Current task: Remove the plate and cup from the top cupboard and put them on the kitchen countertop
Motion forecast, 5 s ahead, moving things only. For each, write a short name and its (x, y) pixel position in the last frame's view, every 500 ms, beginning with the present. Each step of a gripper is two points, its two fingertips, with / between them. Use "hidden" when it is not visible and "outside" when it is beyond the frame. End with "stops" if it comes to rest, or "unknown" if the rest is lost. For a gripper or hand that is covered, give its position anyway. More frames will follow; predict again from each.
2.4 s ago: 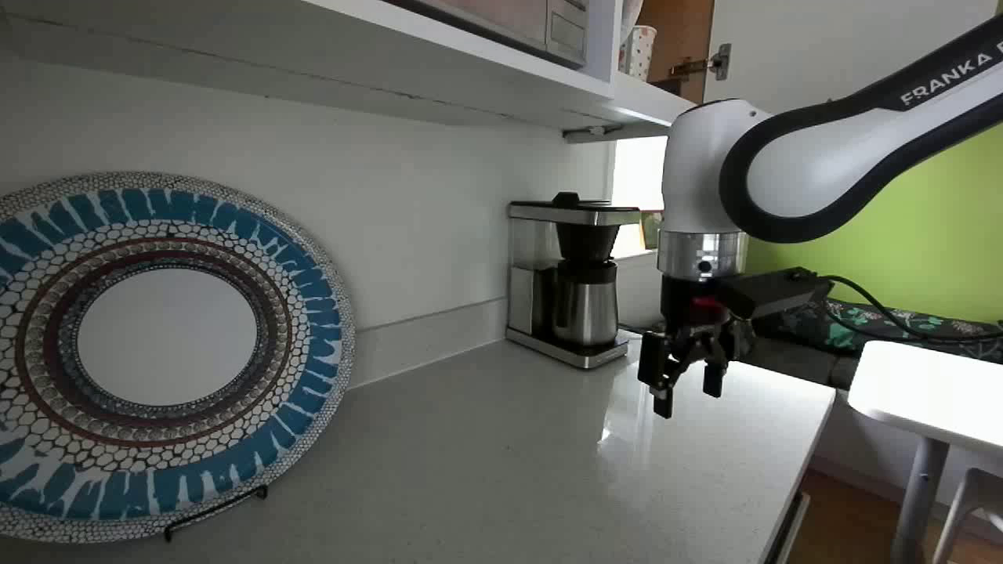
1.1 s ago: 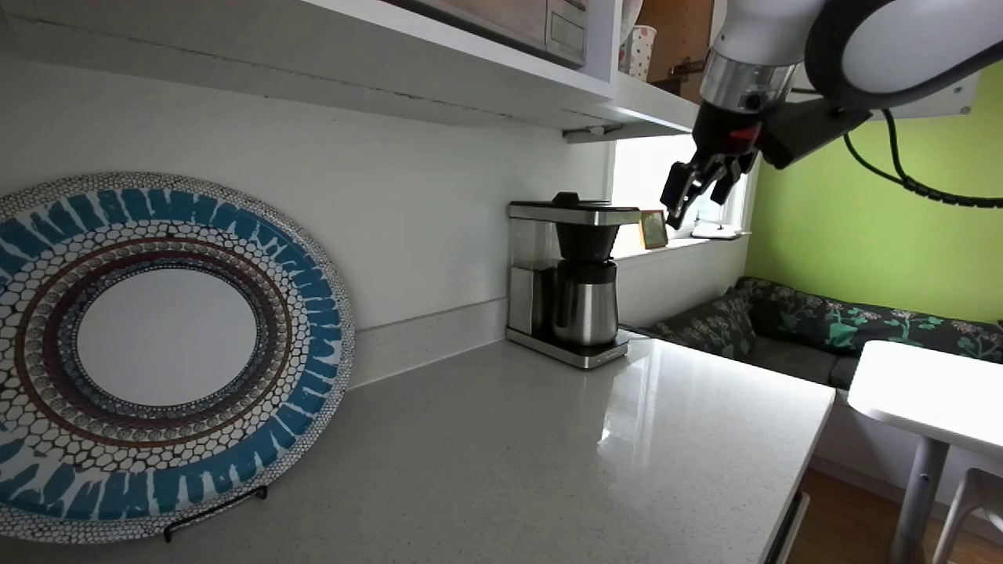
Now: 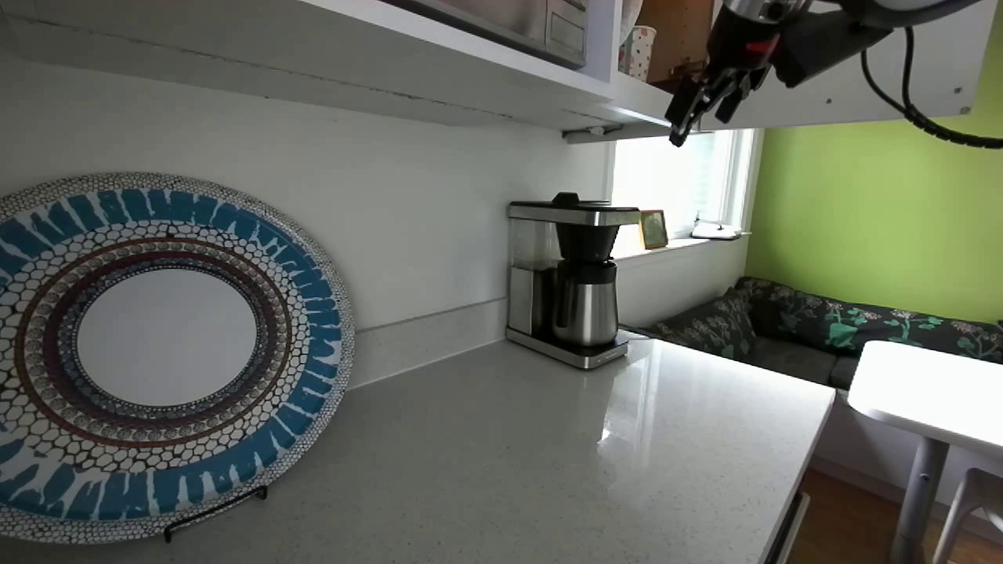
white paper plate: (614, 6) (614, 6) (614, 6) (614, 6) (614, 6) (615, 7) (618, 8) (624, 7) (650, 2) (688, 17) (703, 104)
gripper: (720, 118)/(677, 142) (739, 38)/(695, 59) (713, 3)/(668, 19) outside/(647, 2) outside outside (641, 9)/(632, 7) outside outside outside (789, 43)/(789, 43)

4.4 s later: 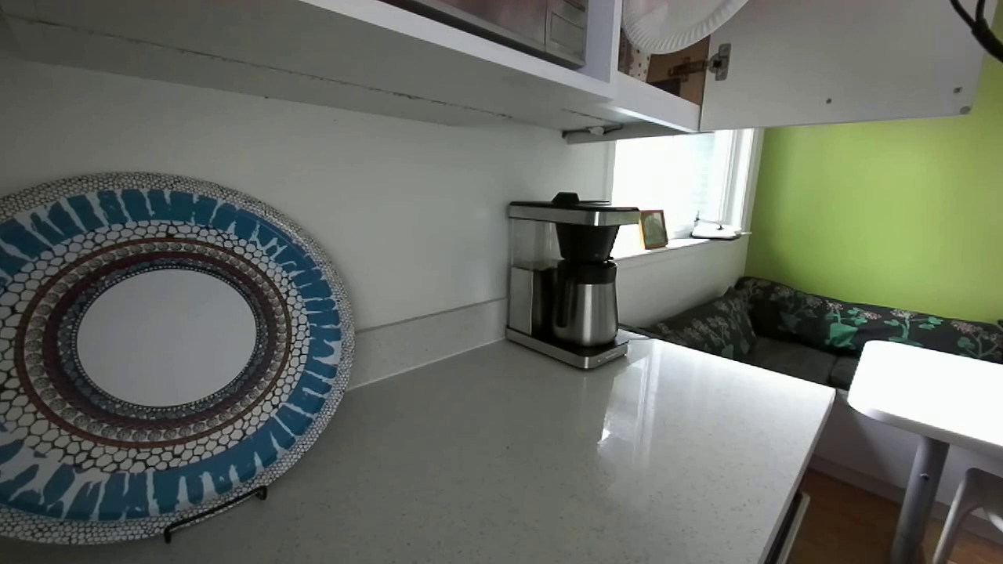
white paper plate: (685, 0) (700, 87) (716, 174) (728, 261) (703, 329) (696, 349) (683, 370) (664, 398) (645, 426) (639, 434) (639, 434)
gripper: outside (785, 22)/(785, 21) (792, 137)/(792, 136) (774, 242)/(773, 242) (743, 308)/(742, 308) (738, 324)/(737, 324) (736, 358)/(736, 358) (716, 396)/(715, 396) (718, 409)/(702, 400) (754, 375)/(712, 362) (762, 273)/(721, 272)

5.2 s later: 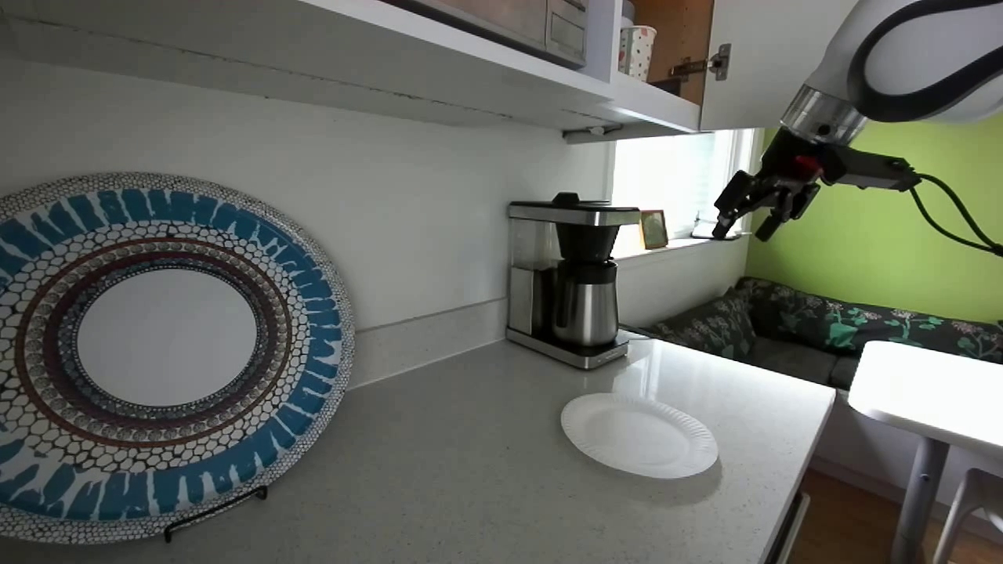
gripper: (758, 239)/(717, 239) (757, 233)/(716, 233) (766, 161)/(726, 156) (761, 82)/(722, 75) (728, 43)/(690, 34) (724, 42)/(687, 33) (732, 41)/(695, 21) (728, 36)/(691, 8) (707, 42)/(671, 13) (686, 50)/(651, 21) (668, 62)/(643, 42)

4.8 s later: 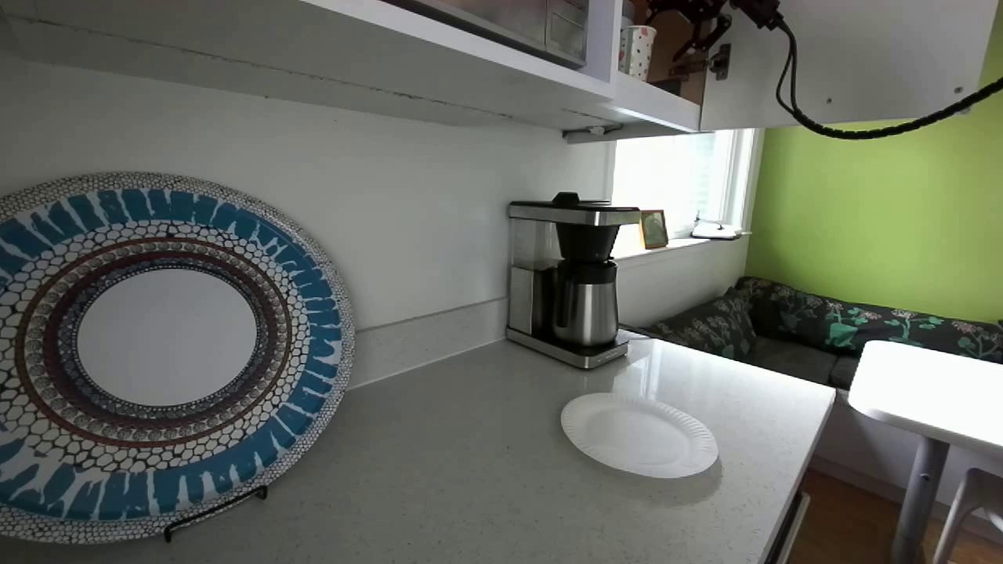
speckled paper cup: (635, 53) (645, 52) (666, 43) (689, 34) (695, 75) (687, 159) (679, 226) (671, 266) (663, 306) (662, 357) (649, 378)
gripper: (676, 56)/(644, 29) (663, 64)/(649, 54) (670, 43)/(670, 43) (701, 25)/(701, 24) (717, 70)/(716, 70) (694, 166)/(694, 166) (684, 204)/(684, 204) (672, 224)/(672, 223) (655, 295)/(655, 295) (653, 345)/(653, 345) (640, 366)/(640, 367)

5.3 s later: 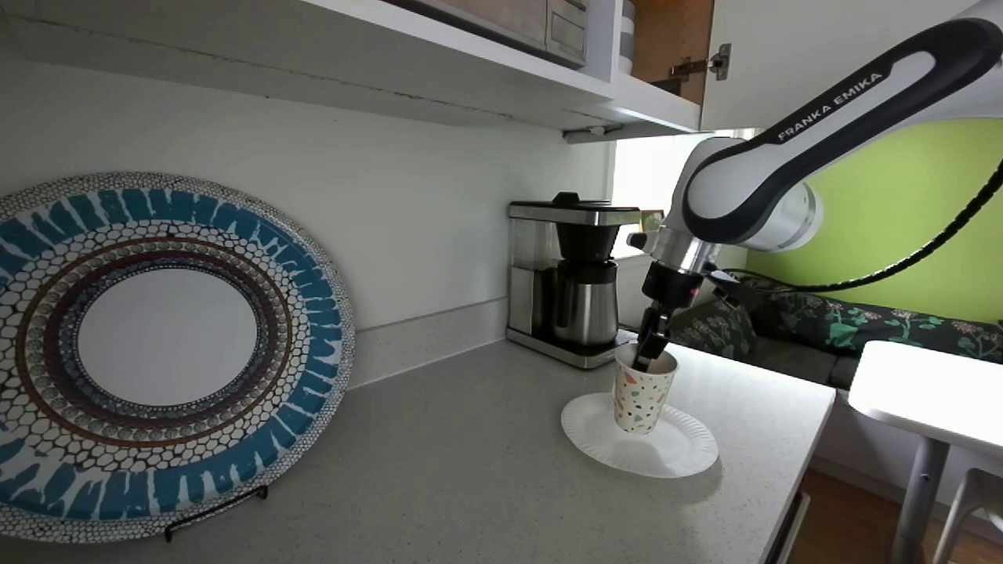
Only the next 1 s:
gripper: (636, 373)/(636, 375) (629, 337)/(629, 349) (656, 284)/(657, 290)

